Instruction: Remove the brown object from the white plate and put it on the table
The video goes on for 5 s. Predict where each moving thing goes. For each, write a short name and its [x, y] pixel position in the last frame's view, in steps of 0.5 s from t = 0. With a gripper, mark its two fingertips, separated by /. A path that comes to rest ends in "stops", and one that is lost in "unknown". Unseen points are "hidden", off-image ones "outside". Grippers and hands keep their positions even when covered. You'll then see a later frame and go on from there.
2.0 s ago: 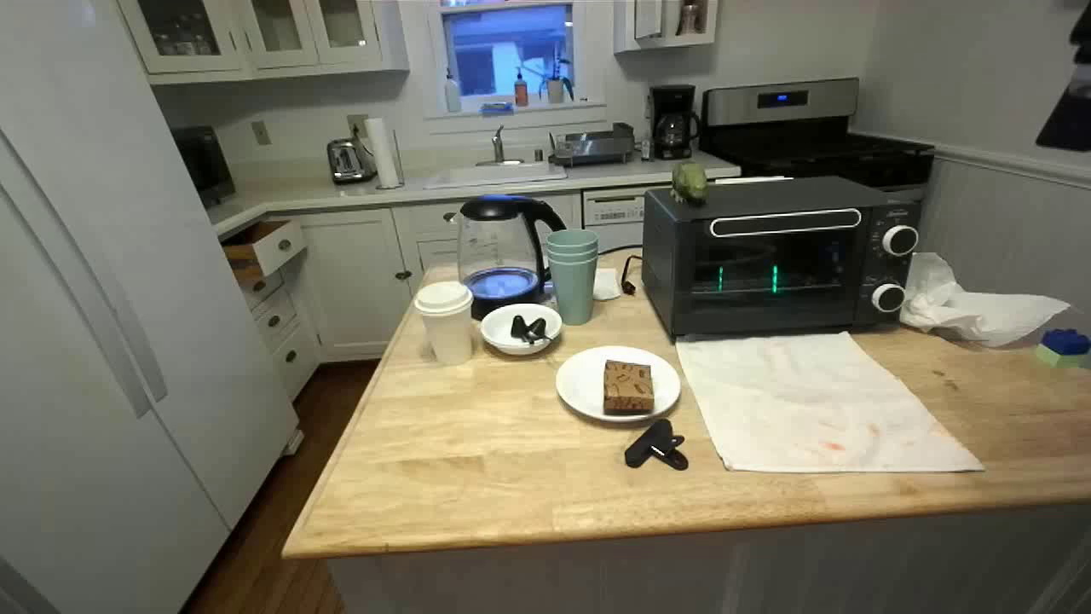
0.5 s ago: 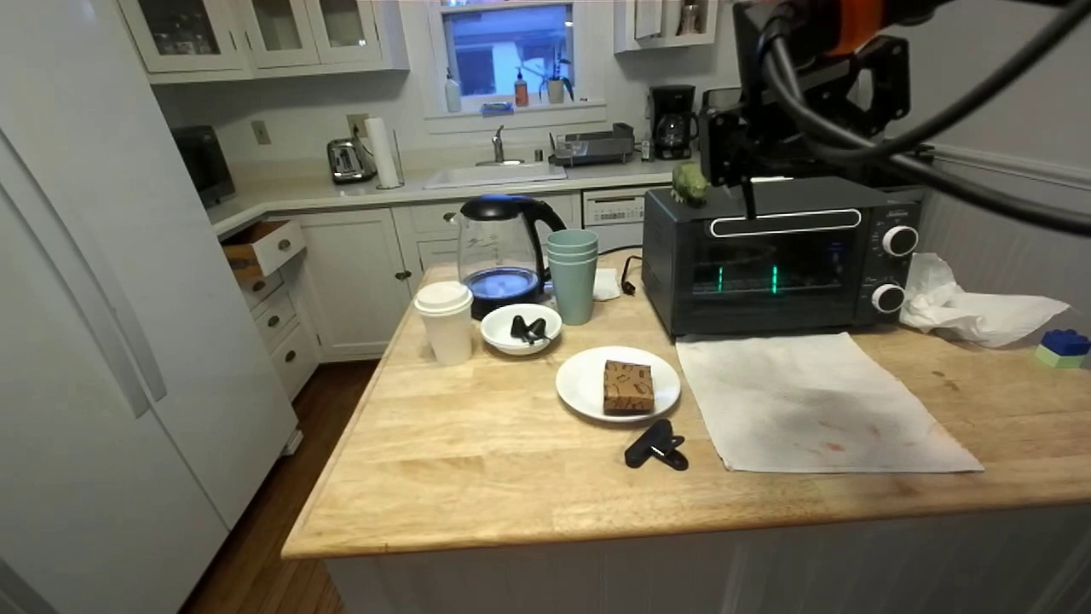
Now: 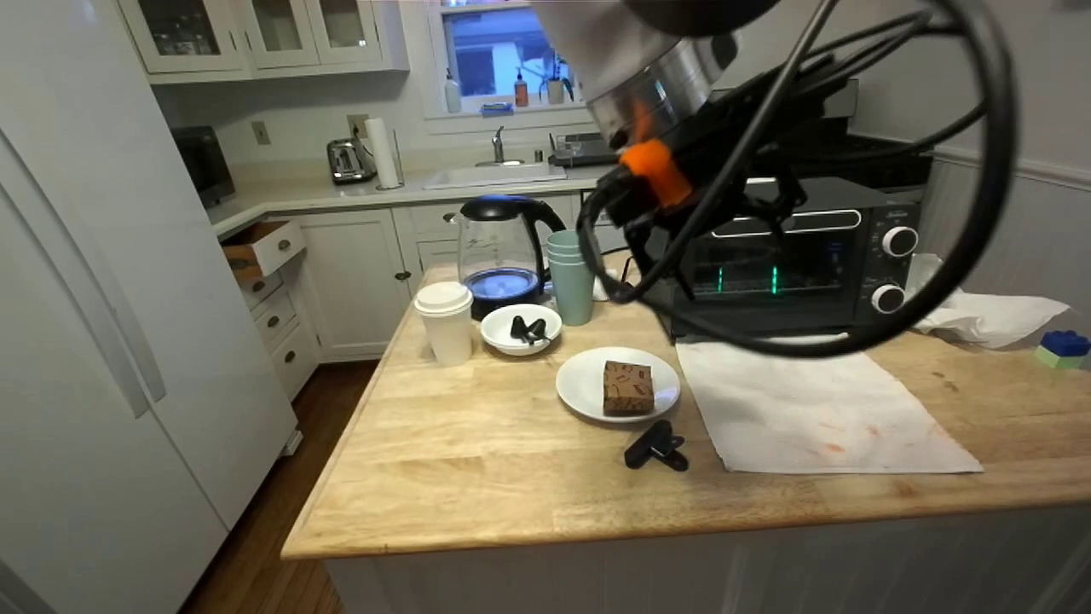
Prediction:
gripper: [784, 248]/[697, 287] [746, 279]/[667, 317] [737, 280]/[660, 311] [684, 323]/[620, 347] [655, 340]/[599, 362] [652, 345]/[603, 366] [658, 353]/[630, 366] [645, 354]/[644, 355] [640, 351]/[632, 355] [645, 355]/[608, 377] [638, 354]/[597, 383]

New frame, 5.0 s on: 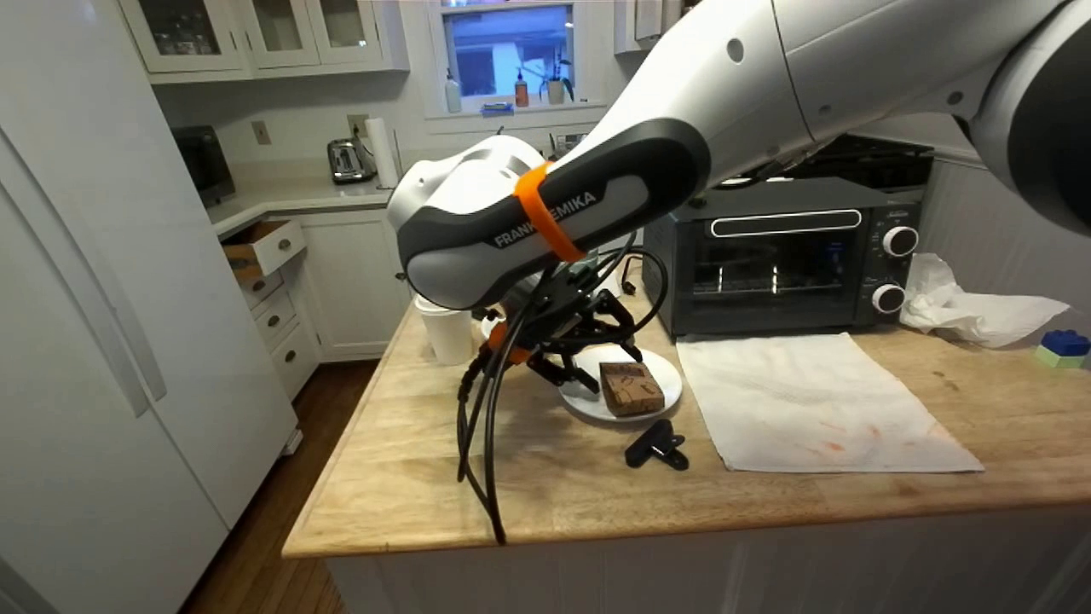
brown paper container: [631, 389] [635, 385] [629, 379] [562, 397] [481, 388] [472, 381] [492, 378] [523, 388] stops
gripper: [638, 354]/[597, 383] [639, 358]/[624, 369] [634, 356]/[633, 357] [583, 374]/[582, 375] [491, 372]/[490, 372] [475, 365]/[474, 365] [508, 358]/[507, 358] [538, 369]/[537, 369] [532, 375]/[531, 375] [551, 381]/[526, 380] [557, 358]/[497, 355]

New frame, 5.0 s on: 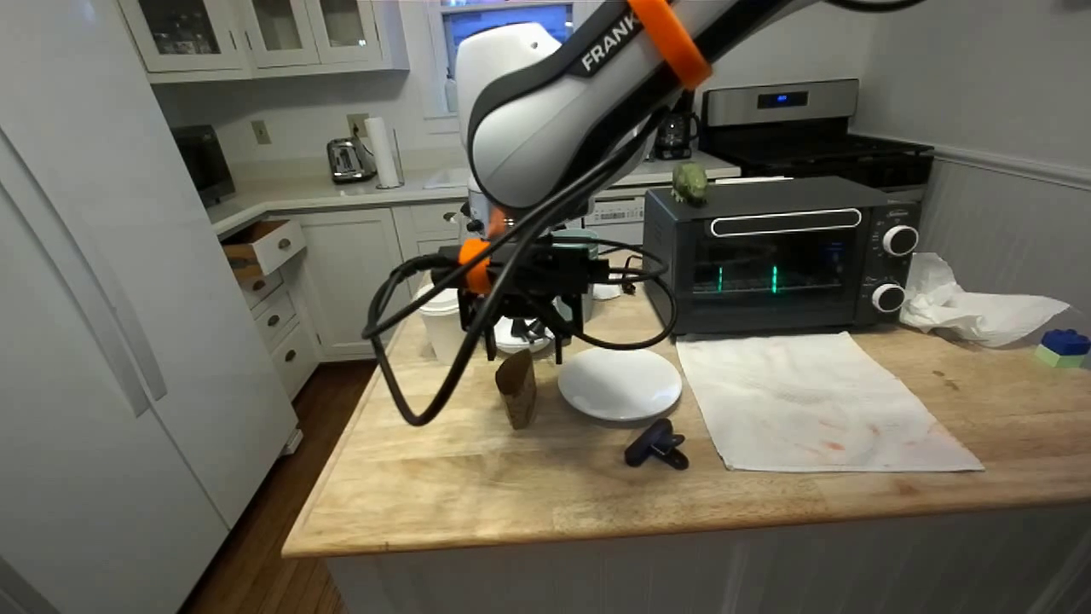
gripper: [557, 358]/[497, 355] [541, 347]/[502, 343] [522, 362]/[519, 361] [509, 368]/[509, 368] [517, 374]/[517, 374] [531, 382]/[503, 378] [545, 379]/[489, 371] [537, 382]/[508, 379] [522, 383]/[521, 383] [533, 382]/[512, 381] [547, 376]/[495, 373]

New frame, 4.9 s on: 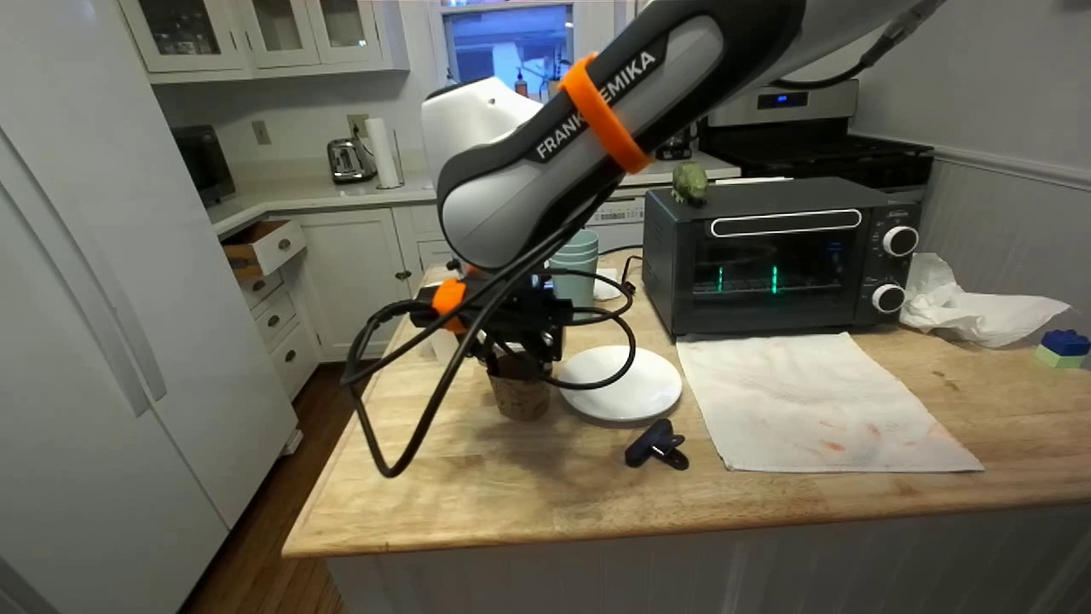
gripper: [543, 378]/[499, 375] [549, 375]/[492, 372] [535, 382]/[510, 381] [518, 376]/[517, 376] [522, 386]/[522, 386] [525, 391]/[521, 391] [541, 385]/[505, 385] [552, 384]/[501, 384] [539, 389]/[518, 389] [526, 383]/[526, 383] [517, 356]/[516, 356]

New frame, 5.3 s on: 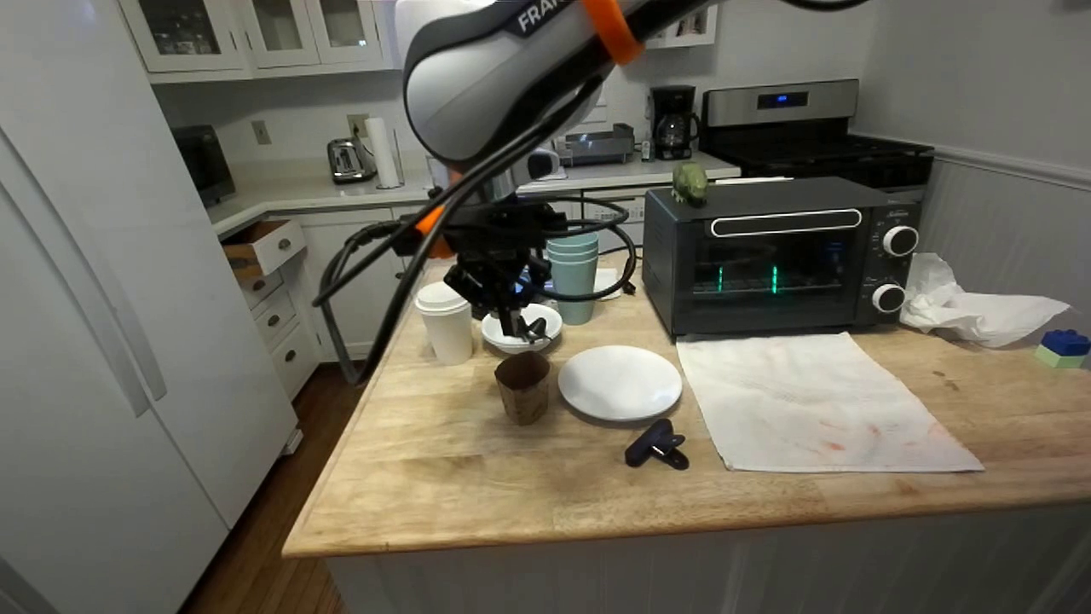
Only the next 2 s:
gripper: [512, 329]/[511, 329] [538, 269]/[537, 269] [597, 229]/[585, 231] [684, 198]/[637, 207] [716, 173]/[654, 175]

